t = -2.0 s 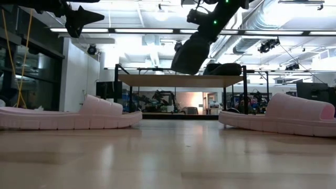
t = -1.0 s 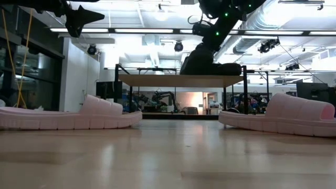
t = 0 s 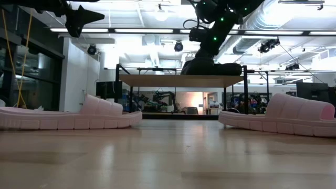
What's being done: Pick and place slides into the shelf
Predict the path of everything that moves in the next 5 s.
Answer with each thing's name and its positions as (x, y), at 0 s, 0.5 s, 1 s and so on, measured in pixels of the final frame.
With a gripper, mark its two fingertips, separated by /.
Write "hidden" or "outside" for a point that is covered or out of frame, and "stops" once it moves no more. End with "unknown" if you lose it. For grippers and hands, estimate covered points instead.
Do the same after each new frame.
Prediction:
black slide sandal: (198, 68) (200, 68) (200, 68) (200, 68) (201, 68) (201, 68) (201, 68) (204, 69) (208, 69) stops
black slide sandal: (223, 70) (225, 70) (225, 70) (226, 70) (226, 70) (226, 70) (226, 70) (229, 70) (233, 70) stops
wooden shelf with black frame: (182, 88) (183, 88) (183, 88) (183, 88) (184, 88) (184, 88) (184, 88) (187, 88) (190, 88) stops
robot's left gripper: (105, 12)/outside (104, 12)/outside (104, 12)/outside (104, 12)/outside (104, 12)/outside (105, 12)/outside (105, 12)/outside (105, 12)/outside (105, 12)/outside (104, 12)/outside (98, 9)/outside
robot's right gripper: (200, 70)/(200, 70) (202, 73)/(202, 72) (200, 71)/(202, 67) (197, 59)/(199, 57) (196, 60)/(198, 58) (179, 48)/(180, 50) (175, 60)/(177, 62) (186, 67)/(189, 67) (173, 53)/(175, 55) (166, 45)/(167, 47) (164, 40)/(165, 44)

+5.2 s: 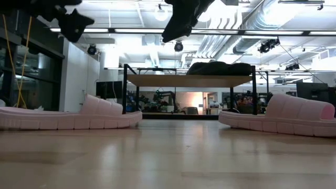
robot's left gripper: (93, 17)/outside (84, 25)/(66, 11) (87, 28)/(72, 30) (86, 35)/(72, 35) (89, 33)/(76, 35) (92, 32)/(82, 36) stops
robot's right gripper: (163, 37)/(163, 41) (159, 28)/(159, 34) (163, 33)/(164, 38) (167, 41)/(168, 45) (149, 40)/(150, 48) (129, 70)/(133, 77) (117, 83)/(123, 90) (118, 95)/(124, 104) (118, 95)/(124, 104) (117, 95)/(124, 104) (116, 99)/(123, 108)

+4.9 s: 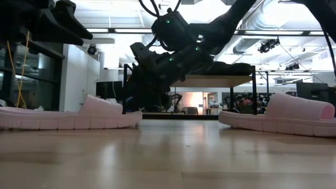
pink slide sandal: (71, 116) (70, 116) (69, 117) (65, 117) (62, 117) (61, 117) (57, 117) (52, 117) stops
robot's right gripper: (117, 99)/(123, 107) (114, 97)/(121, 105) (114, 96)/(120, 105) (100, 107)/(108, 115) (102, 109)/(106, 114) (104, 112)/(105, 113) (99, 105)/(104, 112) (96, 100)/(103, 110) (93, 96)/(101, 108) (92, 94)/(100, 106) (92, 93)/(100, 106)

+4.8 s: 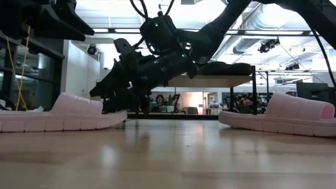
pink slide sandal: (52, 117) (52, 117) (52, 117) (46, 117) (42, 117) (38, 118) (35, 117) (41, 113) (70, 105) (115, 81) (136, 58)
robot's left gripper: (94, 27)/(86, 32) (94, 27)/(86, 32) (94, 27)/(86, 32) (94, 27)/(86, 32) (94, 27)/(86, 31) (94, 27)/(86, 31) (94, 27)/(86, 31) (95, 27)/(87, 31) (97, 21)/(89, 25) (97, 21)/(89, 26) (100, 5)/(92, 6)
robot's right gripper: (92, 93)/(100, 106) (92, 93)/(100, 106) (92, 93)/(100, 105) (83, 89)/(92, 102) (69, 98)/(80, 110) (73, 104)/(77, 108) (74, 105)/(74, 105) (81, 92)/(81, 92) (111, 84)/(111, 84) (137, 49)/(137, 49) (154, 32)/(154, 32)

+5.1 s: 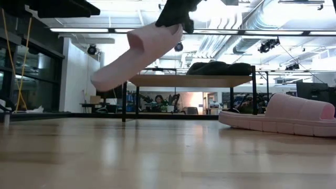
pink slide sandal: (141, 54) (152, 30) (158, 17) (160, 11) (160, 7) (159, 3) (160, 3) (160, 2) (159, 0) (155, 0) (149, 0)
robot's left gripper: (100, 6)/(91, 7) (102, 5)/outside (109, 19)/(110, 5) (114, 27)/(114, 12) (115, 23)/(115, 6) (115, 20)/(114, 3) (115, 19)/(113, 1) (115, 18)/(113, 1) (114, 9)/outside (115, 8)/outside (123, 6)/outside
robot's right gripper: (158, 27)/(158, 27) (173, 2)/(173, 2) outside outside outside outside outside outside outside outside outside

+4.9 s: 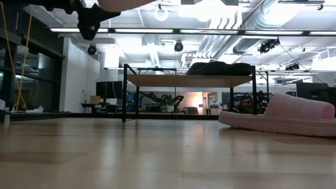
pink slide sandal: (149, 0) (148, 0) (148, 0) (148, 0) (148, 0) (150, 0) (154, 0) (161, 3) (168, 13) (168, 29) (168, 39)
robot's left gripper: (121, 6)/outside (123, 2)/outside outside outside outside outside (125, 10)/(125, 6) (146, 7)/(147, 2) (149, 13)/(150, 9) (156, 35)/(157, 31) (168, 42)/(169, 37)

